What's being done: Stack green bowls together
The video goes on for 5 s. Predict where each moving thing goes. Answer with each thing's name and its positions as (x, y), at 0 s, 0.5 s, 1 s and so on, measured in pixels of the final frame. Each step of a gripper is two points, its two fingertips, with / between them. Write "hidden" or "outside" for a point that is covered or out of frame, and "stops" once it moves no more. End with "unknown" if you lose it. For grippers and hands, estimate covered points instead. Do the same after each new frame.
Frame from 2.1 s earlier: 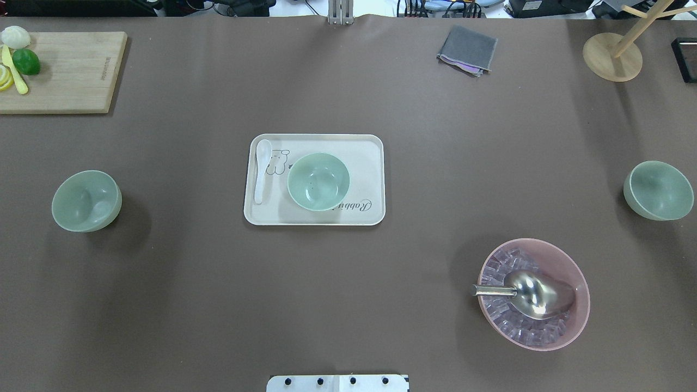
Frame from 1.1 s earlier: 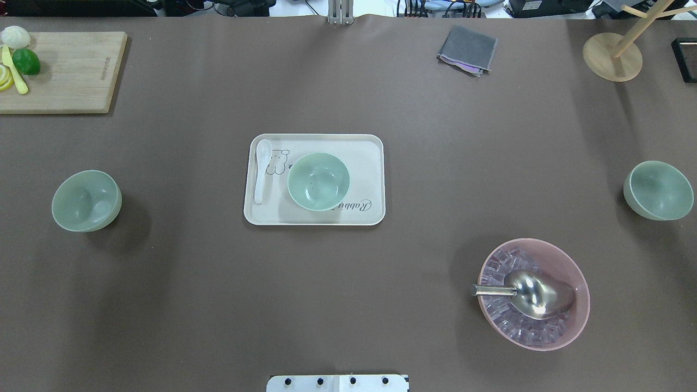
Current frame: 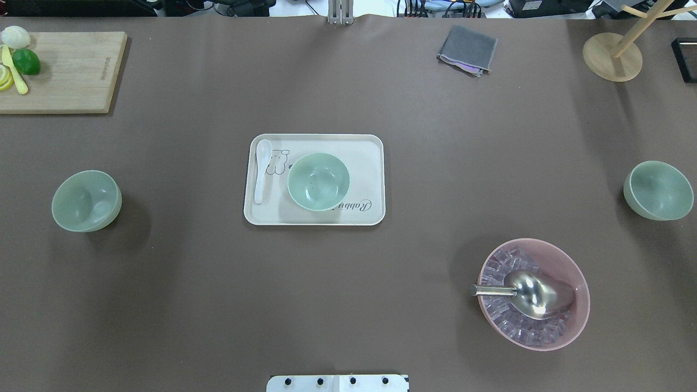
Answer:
green bowl: (86, 201) (86, 201) (86, 201) (86, 201) (103, 199) (160, 159) (216, 151) (264, 163) (312, 175) stops
robot's left gripper: outside outside/(7, 173) (23, 187)/(56, 194) (43, 198)/(66, 202) (71, 197)/(72, 197) (131, 159)/(133, 159) (202, 145)/(203, 144) (260, 172)/(261, 171) (283, 183)/(285, 182) (287, 177)/(299, 174) (265, 163)/(303, 155)
robot's right gripper: outside (692, 137)/outside (687, 146)/outside (685, 148)/outside (684, 148)/outside (683, 158)/outside (686, 174)/outside (684, 181)/outside (681, 185)/outside (679, 188)/outside (678, 187)/(694, 183)

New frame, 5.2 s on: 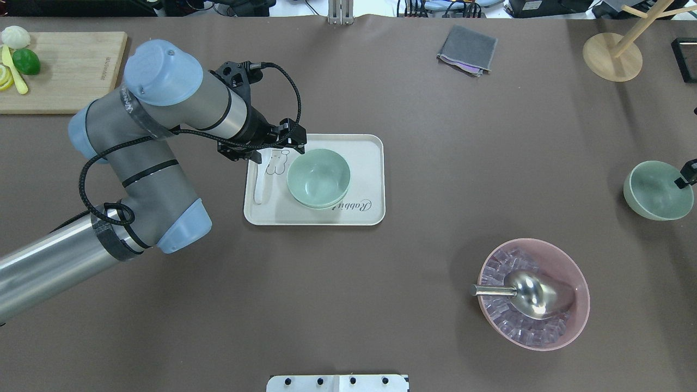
green bowl: (659, 191) (632, 166) (541, 113) (398, 138) (326, 154) (315, 166) (316, 172) stops
robot's left gripper: (261, 157)/(300, 149) (231, 140)/(270, 130) (152, 148)/(189, 142) (65, 159)/(102, 159) (17, 157)/(55, 160) (15, 156)/(53, 159) (2, 151)/(41, 152) outside outside outside outside
robot's right gripper: (679, 186)/(687, 184) (656, 165)/(658, 165) (568, 116)/(570, 116) (427, 142)/(428, 142) (353, 160)/(355, 160) (339, 162)/(355, 164) (412, 121)/(453, 127) (571, 108)/(609, 105) (689, 114)/outside outside outside

